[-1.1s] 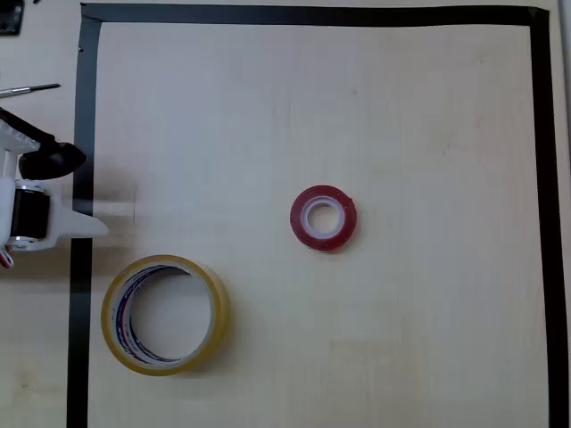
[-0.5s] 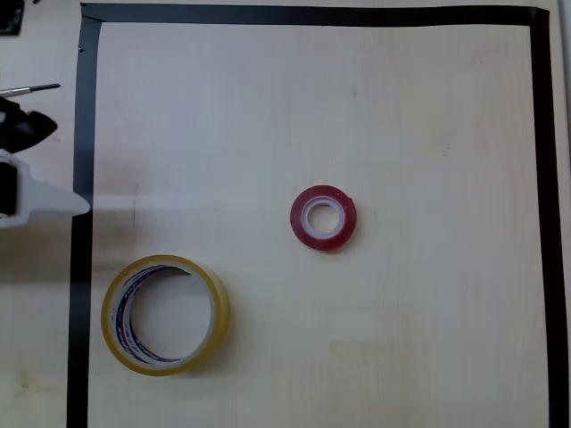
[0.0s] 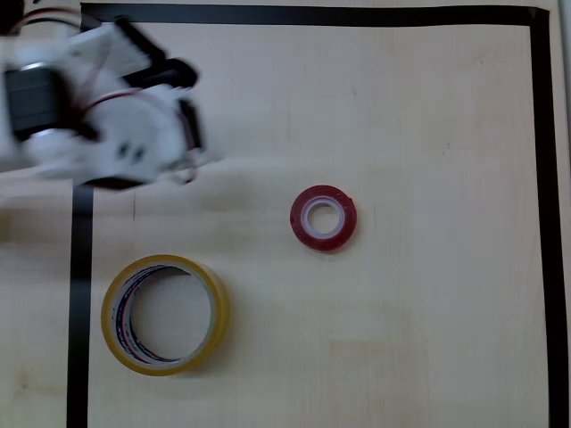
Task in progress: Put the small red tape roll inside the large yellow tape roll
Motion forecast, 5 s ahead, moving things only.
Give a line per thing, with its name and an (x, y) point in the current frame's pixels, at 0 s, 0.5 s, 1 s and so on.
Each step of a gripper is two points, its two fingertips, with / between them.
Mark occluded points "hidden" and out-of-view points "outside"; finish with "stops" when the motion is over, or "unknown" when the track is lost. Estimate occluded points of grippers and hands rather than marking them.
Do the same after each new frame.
small red tape roll: (323, 218) (323, 218) (323, 218) (323, 218) (315, 219) (280, 241) (225, 292) (177, 313) (176, 330) (170, 324) (162, 324)
gripper: (205, 164)/(210, 162) (271, 183)/(311, 175) (279, 210)/(319, 205) (282, 229)/(325, 226) (283, 232)/(302, 231) (257, 222)/(269, 221) (198, 283)/(211, 283) (143, 305)/(155, 307) (147, 325)/(159, 328) (136, 317)/(181, 326) (99, 275)/(99, 275)

